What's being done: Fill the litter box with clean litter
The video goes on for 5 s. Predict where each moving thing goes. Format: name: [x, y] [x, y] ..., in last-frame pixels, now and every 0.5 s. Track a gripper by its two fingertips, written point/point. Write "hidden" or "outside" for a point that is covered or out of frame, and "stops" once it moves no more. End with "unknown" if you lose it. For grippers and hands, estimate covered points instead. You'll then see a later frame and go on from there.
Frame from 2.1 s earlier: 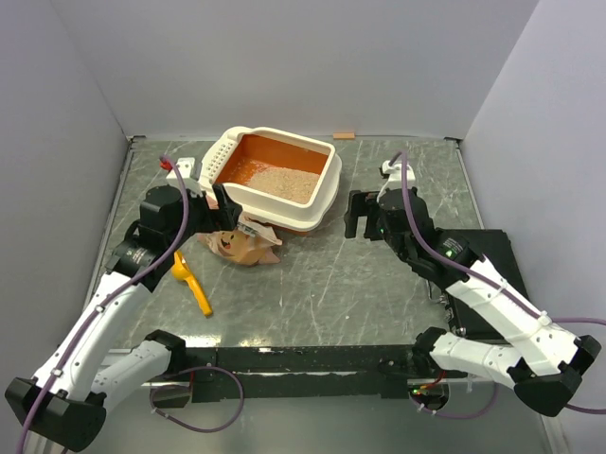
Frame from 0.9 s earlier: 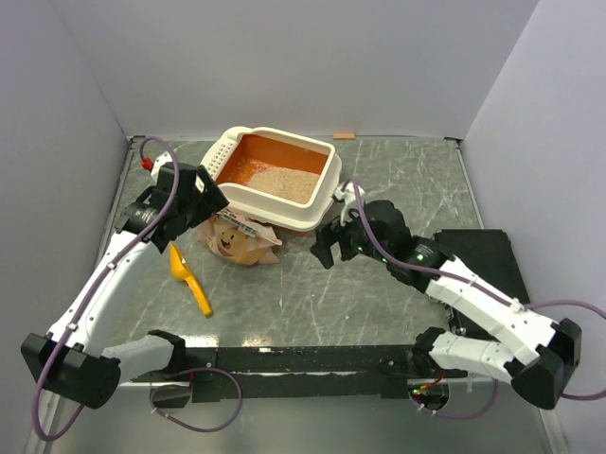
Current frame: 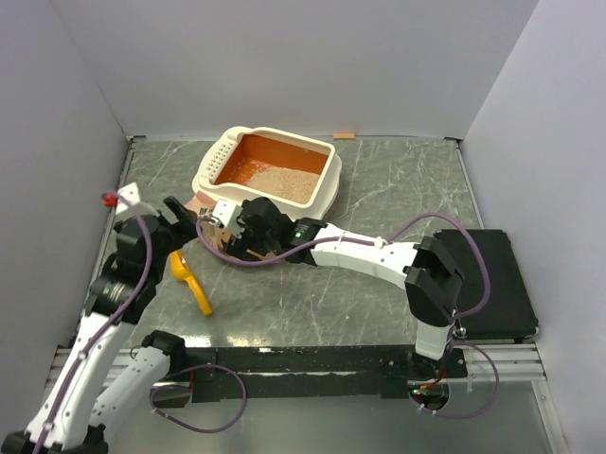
long thin bag clip: hidden hidden hidden hidden [384, 249] [389, 259] stops
robot's right gripper: [244, 252]/[256, 224] [247, 233]/[251, 224] [267, 222]/[267, 222] [368, 215]/[368, 215] [396, 246]/[396, 246] [387, 253]/[399, 260] [363, 234]/[384, 238] [292, 213]/[310, 204] [257, 220]/[273, 209] [248, 233]/[262, 221] [250, 239]/[260, 229]

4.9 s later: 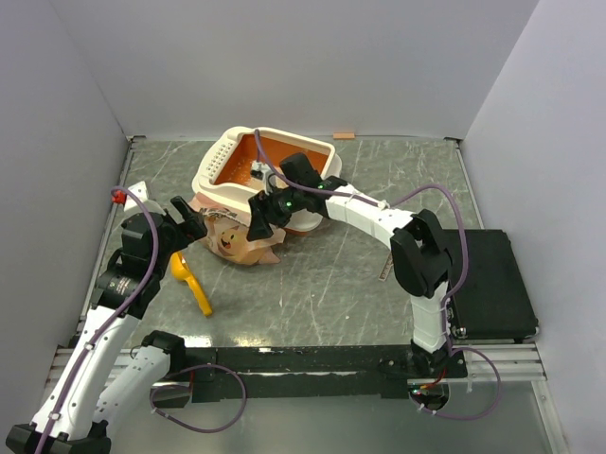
peach cat litter bag: [236, 232] [236, 232] [236, 231] [259, 247] [285, 259] [296, 265] [296, 266] [296, 276] [299, 283] [297, 282] [295, 277]
robot's left gripper: [169, 229]/[200, 216] [170, 229]/[201, 216] [169, 229]/[201, 216] [170, 226]/[202, 214] [232, 231]/[257, 230] [259, 222]/[274, 227] [277, 233]/[277, 233] [274, 248]/[274, 248] [270, 256]/[270, 256] [269, 259]/[269, 259] [256, 223]/[258, 226]
robot's right gripper: [248, 239]/[261, 227] [252, 239]/[259, 232] [255, 240]/[255, 240] [294, 254]/[294, 254] [326, 282]/[326, 282] [324, 292]/[324, 292] [324, 294]/[324, 294] [325, 290]/[340, 263] [309, 251]/[325, 217] [295, 281]/[297, 248] [284, 257]/[284, 257]

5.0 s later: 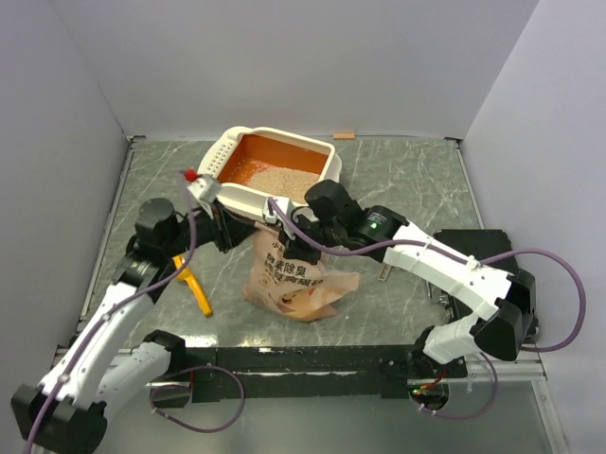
peach cat litter bag: [294, 277] [268, 277] [246, 276] [249, 272] [251, 267] stops
yellow plastic scoop: [188, 279] [170, 287] [143, 299] [140, 294] [138, 291] [136, 299] stops
robot's left gripper: [255, 223]/[258, 226] [167, 214]/[183, 215] [171, 220]/[186, 219] [170, 220]/[186, 219] [168, 220]/[184, 219] stops
robot's right gripper: [284, 257]/[284, 257] [258, 244]/[258, 244] [236, 257]/[236, 257] [242, 243]/[242, 243] [231, 248]/[231, 248] [244, 246]/[264, 218] [304, 252]/[309, 245] [284, 260]/[294, 246] [272, 251]/[281, 239] [267, 262]/[276, 249] [271, 272]/[278, 258]

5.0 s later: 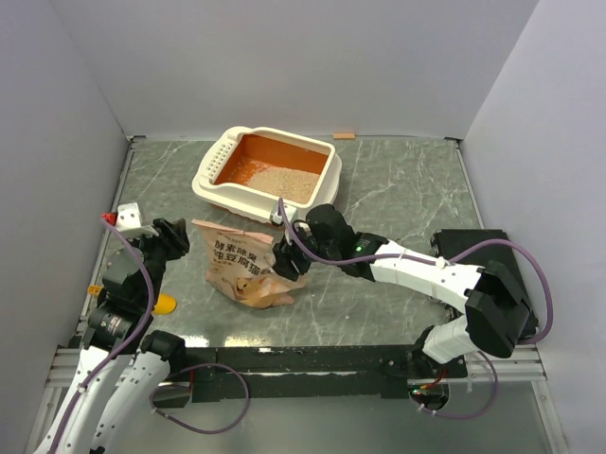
peach cat litter bag: [248, 265] [247, 265] [254, 278] [260, 253] stops
yellow plastic scoop: [136, 299] [136, 299] [136, 299] [136, 299] [136, 299] [136, 299] [136, 299] [137, 293] [138, 283] [139, 274] [161, 232]
robot's left gripper: [165, 223]/[183, 220] [165, 223]/[183, 220] [165, 223]/[183, 220] [160, 223]/[178, 219] [161, 239]/[177, 232] [122, 273]/[133, 252] [120, 296]/[126, 273] [121, 308]/[126, 286] [122, 301]/[123, 297] [128, 275]/[130, 270] [141, 227]/[144, 223]
robot's right gripper: [271, 272]/[278, 258] [279, 262]/[279, 262] [288, 241]/[288, 241] [288, 242]/[306, 223] [327, 236]/[352, 218] [312, 259]/[332, 237] [305, 270]/[324, 246] [301, 274]/[319, 250] [302, 272]/[320, 248] [311, 274]/[329, 250] [310, 280]/[327, 253]

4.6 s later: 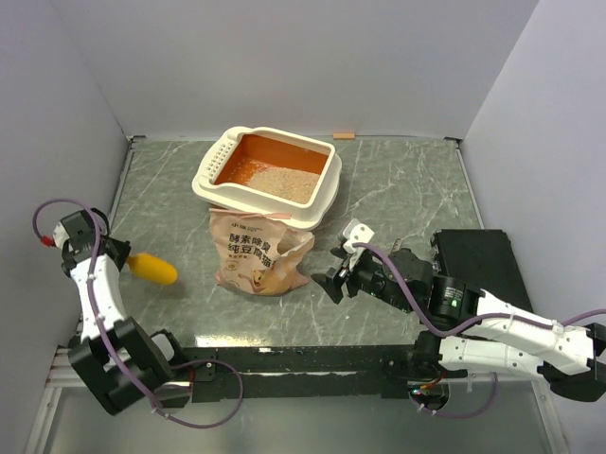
yellow plastic scoop: [136, 263] [169, 223] [197, 207] [220, 232] [244, 256] [250, 259] [255, 250] [275, 224] [291, 194] [305, 166] [288, 168]
robot's left gripper: [123, 260]/[125, 255] [158, 216]/[161, 212] [206, 189]/[209, 190] [249, 224]/[248, 229] [257, 249]/[254, 255] [262, 249]/[260, 255] [266, 241]/[263, 248] [248, 209]/[263, 237] [237, 199]/[260, 220] [231, 187]/[255, 209] [232, 188]/[257, 209]
robot's right gripper: [311, 275]/[329, 251] [308, 277]/[325, 250] [306, 279]/[320, 247] [296, 268]/[310, 233] [273, 274]/[282, 236] [250, 272]/[258, 237] [250, 253]/[250, 253] [308, 211]/[308, 211] [317, 180]/[317, 180] [300, 176]/[300, 176] [284, 179]/[284, 179]

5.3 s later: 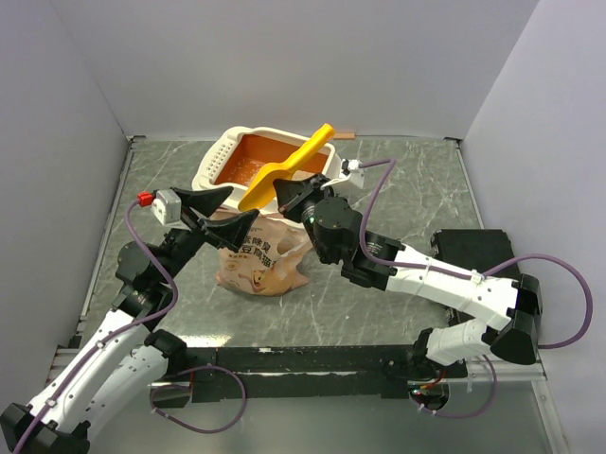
yellow plastic scoop: [282, 170] [279, 173] [281, 176] [270, 173] [233, 177] [219, 190] [215, 191] [213, 193] [218, 191] [228, 196] [237, 199]
cream and orange litter box: [269, 178] [269, 178] [269, 178] [269, 178] [269, 178] [269, 178] [268, 181] [298, 179] [338, 173] [362, 180] [366, 183]
robot's left gripper: [233, 188]/[257, 209] [238, 192]/[254, 205] [250, 202]/[251, 202] [238, 189]/[239, 189] [203, 198]/[203, 198] [197, 215]/[198, 215] [193, 217]/[194, 217] [192, 217]/[192, 217] [194, 216]/[195, 216] [205, 219]/[205, 219] [213, 223]/[214, 223]
robot's right gripper: [278, 181]/[278, 181] [271, 184]/[271, 184] [275, 197]/[284, 200] [346, 199]/[370, 200] [320, 191]/[347, 191] [305, 180]/[329, 181] [322, 187]/[325, 187] [356, 176]/[359, 176] [401, 162]/[405, 162] [421, 167]/[425, 165] [409, 142]/[442, 128]

